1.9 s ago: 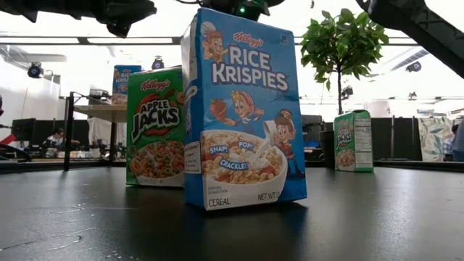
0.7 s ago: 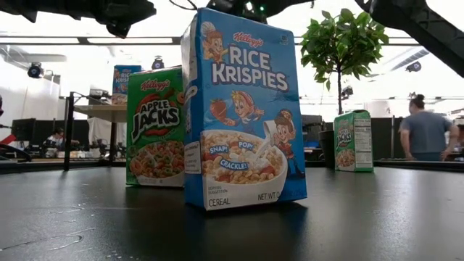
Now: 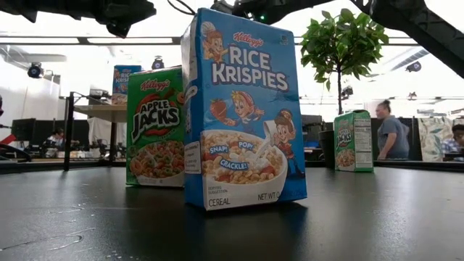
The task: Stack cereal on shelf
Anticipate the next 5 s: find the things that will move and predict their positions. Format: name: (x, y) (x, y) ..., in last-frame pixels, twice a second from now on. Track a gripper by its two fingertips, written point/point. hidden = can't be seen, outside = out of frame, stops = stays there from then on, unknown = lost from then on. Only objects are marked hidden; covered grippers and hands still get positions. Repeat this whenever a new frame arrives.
left gripper: (156, 12)/(149, 7) (156, 12)/(149, 8) (156, 12)/(149, 8) (156, 13)/(149, 8) (156, 13)/(149, 9) (154, 7)/(147, 2) outside outside (151, 81)/(164, 76) (153, 91)/(161, 88) outside
right gripper: (212, 75)/(227, 76) (210, 78)/(225, 80) (209, 79)/(226, 81) (208, 70)/(228, 72) (211, 49)/(231, 51) (236, 20)/(247, 25) (248, 15)/(252, 19) (260, 12)/(262, 16) (267, 18)/(269, 22) (271, 15)/(273, 19) (281, 9)/(283, 13)

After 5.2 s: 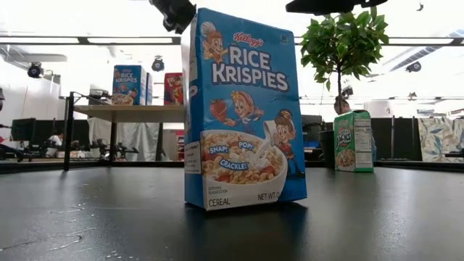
left gripper: outside (214, 35)/(219, 35) (221, 51)/(226, 51) (225, 49)/(231, 49) (222, 60)/(228, 60) (219, 72)/(225, 72) (215, 80)/(221, 80) (209, 83)/(215, 83) stops

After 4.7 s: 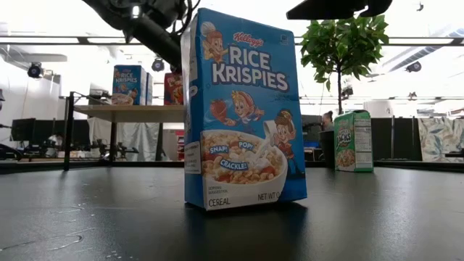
right gripper: (286, 14)/(288, 18) (286, 14)/(288, 18) (286, 14)/(288, 18) (286, 14)/(288, 18) (286, 14)/(288, 18) (286, 14)/(288, 18) (286, 11)/(287, 16) (284, 8)/(286, 12) (283, 4)/(284, 8) stops

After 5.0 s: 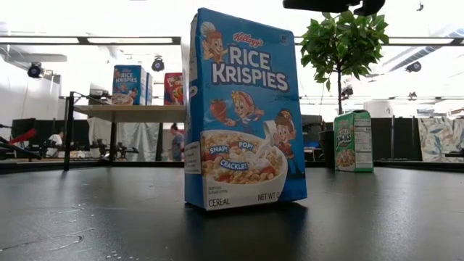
red Froot Loops cereal box: hidden hidden hidden hidden hidden (20, 65) (107, 27) (150, 25) (175, 43) (175, 77) (175, 84)
left gripper: outside outside outside outside outside outside outside outside outside (175, 55)/(178, 51) (179, 71)/(182, 68)

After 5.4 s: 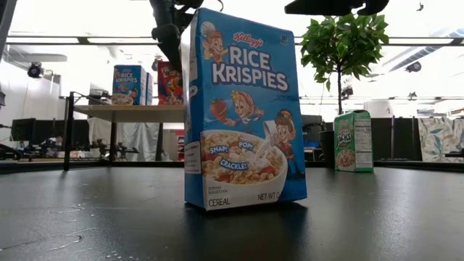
left gripper: (179, 73)/(183, 70) (181, 51)/(188, 47) (182, 39)/(191, 34) (179, 65)/(186, 56) (177, 90)/(182, 79) outside outside outside outside (123, 3)/(117, 1) (120, 4)/(114, 2)
right gripper: (284, 8)/(286, 12) (284, 8)/(286, 12) (284, 8)/(286, 12) (284, 8)/(286, 13) (284, 9)/(286, 13) (291, 25)/(293, 29) (301, 53)/(305, 57) (312, 74)/(317, 77) (326, 83)/(337, 86) (337, 103)/(356, 103) (338, 123)/(357, 115)

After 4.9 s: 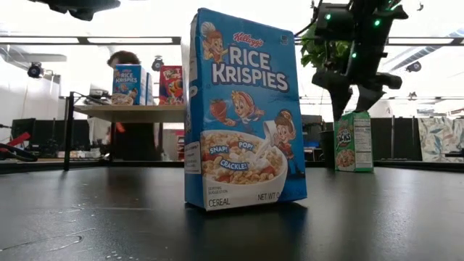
green Apple Jacks cereal box: (354, 141) (352, 141) (329, 110) (277, 69) (224, 27) hidden hidden hidden hidden hidden hidden
right gripper: (337, 121)/(358, 114) (341, 128)/(353, 120) (323, 94)/(335, 88) (273, 50)/(284, 47) (223, 7)/(233, 6) (212, 35)/(220, 35) (209, 53)/(218, 53) (210, 51)/(219, 51) (211, 48)/(220, 48) (212, 50)/(220, 50) (211, 57)/(220, 57)

